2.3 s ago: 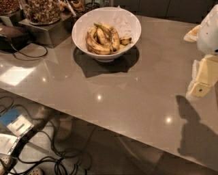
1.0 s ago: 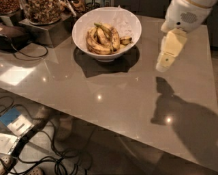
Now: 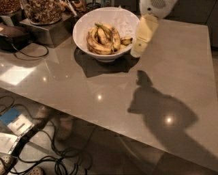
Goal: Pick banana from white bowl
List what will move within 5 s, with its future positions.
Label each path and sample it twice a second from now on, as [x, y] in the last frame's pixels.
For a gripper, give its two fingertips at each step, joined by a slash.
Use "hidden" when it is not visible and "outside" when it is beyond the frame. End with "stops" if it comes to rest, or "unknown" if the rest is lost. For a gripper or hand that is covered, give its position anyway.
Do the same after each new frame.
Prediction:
robot gripper: [135, 56]/[142, 20] [124, 49]/[133, 16] [113, 42]/[124, 12] [107, 35]/[124, 8] [99, 30]/[121, 9] [97, 33]/[122, 15] [97, 37]/[123, 23] [100, 39]/[122, 27] [101, 42]/[121, 31] [101, 43]/[121, 32] [102, 43]/[120, 33]

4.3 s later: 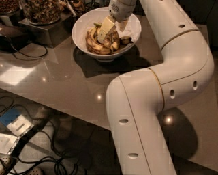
robot gripper: [101, 42]/[121, 31] [101, 43]/[120, 33] [104, 42]/[119, 33] [107, 39]/[117, 33] [109, 36]/[117, 30] [111, 31]/[117, 26] [114, 26]/[117, 24] [115, 22]/[117, 21] [114, 21]/[116, 19] [114, 21]/[116, 20] [109, 24]/[122, 14]

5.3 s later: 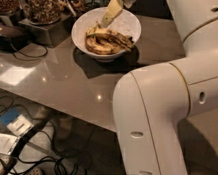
robot gripper: [103, 27]/[128, 8] [103, 30]/[130, 10] [105, 33]/[132, 13] [107, 37]/[133, 17] [109, 40]/[134, 22] [110, 41]/[134, 23] [110, 42]/[133, 24] [111, 44]/[129, 28] [109, 44]/[126, 29] [109, 44]/[125, 30] [108, 45]/[123, 31]

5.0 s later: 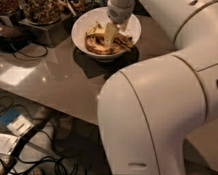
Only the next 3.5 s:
brown-spotted banana: [112, 37] [112, 37] [112, 37] [113, 37] [119, 35] [121, 31] [123, 31] [123, 34]
robot gripper: [108, 45]/[123, 31] [108, 45]/[121, 33] [112, 43]/[119, 35] [113, 42]/[120, 34] [116, 40]/[123, 32] [120, 37]/[127, 29] [122, 37]/[128, 29] [122, 41]/[129, 32]

